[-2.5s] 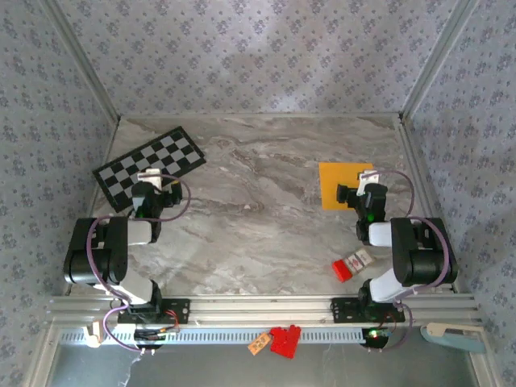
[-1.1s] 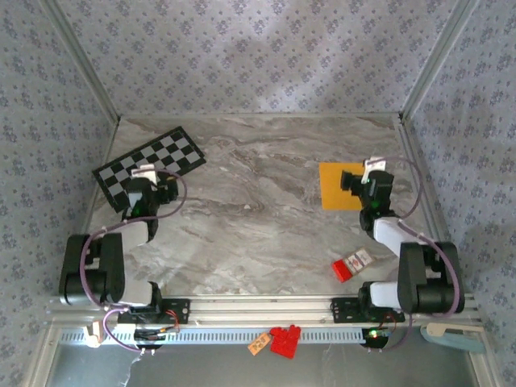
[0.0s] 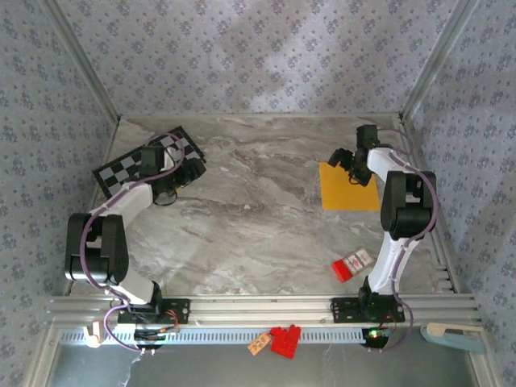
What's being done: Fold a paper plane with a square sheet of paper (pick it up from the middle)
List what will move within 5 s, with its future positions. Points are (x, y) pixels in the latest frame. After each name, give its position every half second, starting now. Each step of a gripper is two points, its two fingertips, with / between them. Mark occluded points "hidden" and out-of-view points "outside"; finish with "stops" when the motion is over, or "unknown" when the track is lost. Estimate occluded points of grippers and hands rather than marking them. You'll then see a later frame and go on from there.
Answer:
orange square paper sheet: (349, 185) (309, 193) (277, 199) (274, 200) (267, 203) (258, 206) (254, 208) stops
robot's left gripper: (183, 183)/(202, 169) (194, 185)/(213, 171) (194, 188)/(213, 173) (219, 195)/(240, 182) (229, 198)/(250, 184) (227, 206)/(250, 194) (239, 199)/(264, 199) (240, 203)/(262, 208) (243, 205)/(265, 210) (241, 205)/(262, 210) (242, 206)/(261, 210)
robot's right gripper: (334, 165)/(355, 179) (309, 167)/(329, 180) (251, 183)/(270, 195) (284, 174)/(300, 180) (280, 183)/(295, 187) (263, 188)/(277, 197) (292, 169)/(314, 183) (304, 175)/(325, 190) stops

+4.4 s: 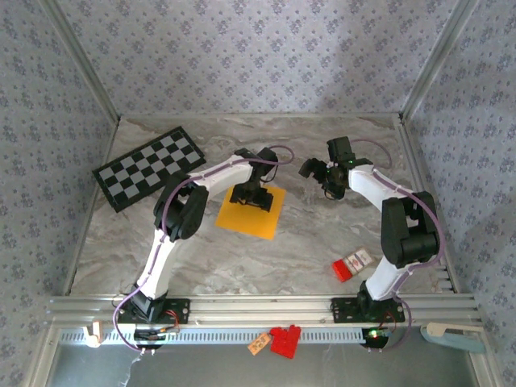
orange square paper sheet: (251, 210) (251, 209) (252, 204) (259, 190) (254, 199) (251, 201) (251, 201) stops
robot's left gripper: (241, 205)/(262, 210) (242, 206)/(261, 210) (246, 207)/(257, 208) (255, 186)/(261, 183) (244, 199)/(251, 196) (240, 203)/(247, 200) (240, 203)/(246, 201) (232, 206)/(245, 201) stops
robot's right gripper: (305, 174)/(326, 189) (305, 174)/(326, 189) (305, 174)/(326, 189) (296, 166)/(314, 180) (272, 182)/(286, 190) (259, 191)/(263, 192) (259, 200)/(261, 201) (259, 200)/(261, 201) (256, 197)/(263, 199) (271, 191)/(278, 194) (271, 190)/(278, 193)

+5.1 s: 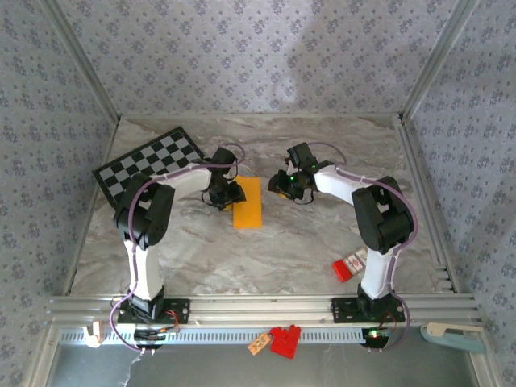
robot's left gripper: (232, 208)/(242, 204) (232, 210)/(241, 205) (232, 210)/(242, 206) (232, 210)/(242, 206) (232, 211)/(242, 206) (232, 211)/(242, 206) (231, 211)/(242, 207) (232, 206)/(243, 202) (246, 192)/(252, 189) (249, 203)/(253, 202) (245, 207)/(248, 206)
robot's right gripper: (271, 190)/(278, 193) (266, 193)/(273, 196) (258, 196)/(264, 199) (254, 199)/(260, 201) (255, 195)/(260, 198) (254, 196)/(259, 198) (255, 203)/(259, 204) (259, 204)/(261, 205) stops

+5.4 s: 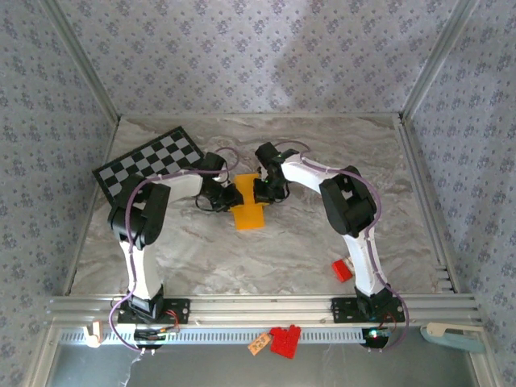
robot's left gripper: (239, 207)/(242, 206) (231, 199)/(235, 197) (240, 201)/(243, 199) (227, 196)/(229, 195) (241, 195)/(244, 193) (221, 189)/(224, 188) (239, 187)/(241, 186) (228, 182)/(230, 181) (233, 189)/(235, 188) (244, 212)/(246, 211) (231, 218)/(233, 216)

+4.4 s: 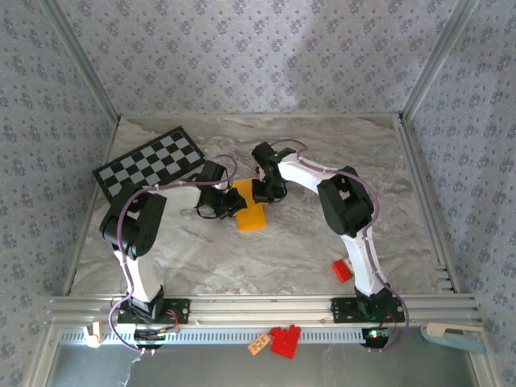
robot's left gripper: (245, 211)/(246, 209) (236, 216)/(238, 214) (244, 210)/(246, 209) (241, 222)/(243, 221) (234, 224)/(236, 223) (241, 226)/(243, 225) (230, 230)/(233, 229) (235, 200)/(241, 194) (241, 196)/(245, 191) (239, 203)/(243, 198) (238, 204)/(242, 199)
robot's right gripper: (263, 208)/(263, 208) (263, 208)/(263, 208) (263, 208)/(263, 208) (263, 208)/(263, 208) (263, 208)/(263, 208) (263, 208)/(263, 208) (262, 206)/(263, 206) (260, 193)/(268, 194) (270, 196)/(280, 199) (267, 209)/(277, 213) (266, 216)/(276, 220)

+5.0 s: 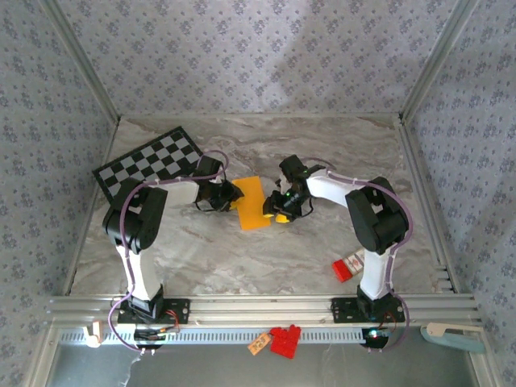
robot's right gripper: (266, 216)/(276, 220) (264, 220)/(273, 223) (264, 223)/(271, 225) (262, 218)/(268, 220) (264, 219)/(267, 220) (265, 220)/(267, 220) (258, 214)/(258, 214) (247, 210)/(248, 210) stops

